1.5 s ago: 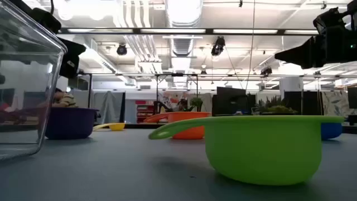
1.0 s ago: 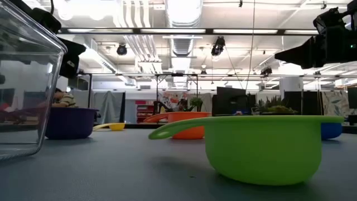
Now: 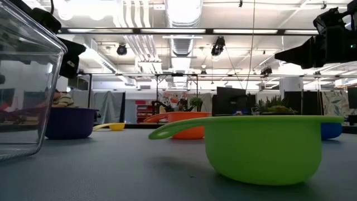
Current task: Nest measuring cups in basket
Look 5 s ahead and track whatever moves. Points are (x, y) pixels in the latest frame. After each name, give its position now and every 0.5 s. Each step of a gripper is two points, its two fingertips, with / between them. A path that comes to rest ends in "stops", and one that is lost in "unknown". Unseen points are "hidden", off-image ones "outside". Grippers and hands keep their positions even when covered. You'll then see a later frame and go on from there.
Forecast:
robot's left gripper: (84, 52)/(84, 52) (84, 52)/(84, 52) (84, 52)/(84, 52) (84, 52)/(84, 52) (84, 52)/(84, 52) (84, 52)/(84, 52) (84, 52)/(84, 52) (84, 52)/(84, 52) (87, 33)/(87, 33) (95, 18)/(95, 18) (134, 36)/(134, 35)

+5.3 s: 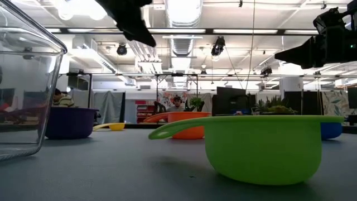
orange measuring cup: (184, 124) (184, 124) (184, 124) (184, 124) (183, 120) (186, 121) (190, 123) (192, 122) (181, 112) (170, 101) (137, 92)
robot's left gripper: (155, 46)/(154, 44) (161, 72)/(158, 68) (166, 102)/(162, 99) (170, 109)/(163, 107) (165, 117)/(158, 119) (169, 116)/(162, 119) (174, 119)/(168, 122) (174, 122)/(170, 124) (169, 113)/(167, 113) (159, 102)/(159, 102) (110, 74)/(110, 74)

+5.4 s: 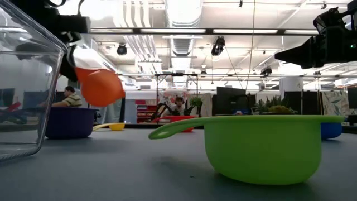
orange measuring cup: (99, 86) (81, 83) (75, 89) (70, 99) (65, 116) stops
robot's left gripper: (77, 79)/(77, 79) (61, 75)/(61, 75) (57, 78)/(57, 79) (61, 65)/(53, 67) (62, 59)/(55, 58) (95, 22)/(91, 8) (109, 36)/(107, 26) (138, 61)/(138, 55) (163, 71)/(164, 66) (172, 92)/(174, 91) (171, 112)/(173, 113)

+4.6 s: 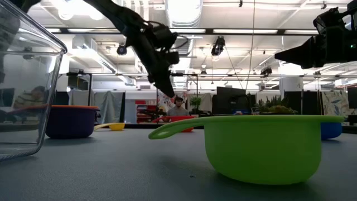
red measuring cup: (178, 123) (178, 123) (179, 123) (181, 123) (183, 123) (184, 123) (184, 122) (183, 119) (183, 115) (161, 91) (120, 70)
robot's left gripper: (171, 97)/(173, 96) (172, 113)/(173, 114) (171, 113)/(172, 116) (169, 114)/(170, 117) (171, 113)/(172, 116) (172, 112)/(173, 116) (172, 118)/(172, 122) (171, 122)/(172, 125) (169, 121)/(169, 121) (151, 91)/(151, 91) (95, 75)/(95, 75)

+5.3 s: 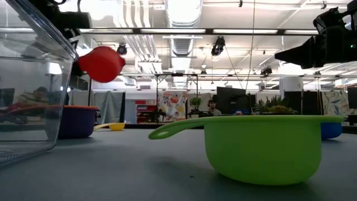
red measuring cup: (99, 64) (83, 83) (75, 93) (72, 96) (70, 98) (70, 100) (70, 104) (70, 104) (70, 107) (69, 110) (69, 114)
robot's left gripper: (82, 75)/(82, 75) (62, 86)/(62, 86) (51, 93)/(50, 94) (58, 83)/(48, 87) (67, 65)/(66, 65) (69, 91)/(70, 89) (74, 84)/(73, 82) (92, 68)/(91, 66) (92, 91)/(93, 90) (99, 83)/(98, 81) (114, 42)/(113, 37)

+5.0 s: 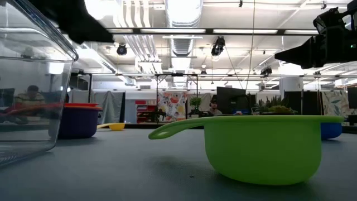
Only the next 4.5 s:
robot's left gripper: (114, 42)/(113, 37) (128, 23)/(126, 15) (139, 30)/(141, 25) (145, 25)/(147, 19) (148, 26)/(149, 20) (137, 31)/(138, 24) (140, 29)/(142, 23) (143, 29)/(143, 24) stops
robot's right gripper: (277, 66)/(277, 66) (277, 66)/(277, 66) (276, 57)/(276, 57) (277, 47)/(277, 48) (273, 52)/(273, 52) (314, 50)/(314, 50) (351, 69)/(351, 69) outside outside outside

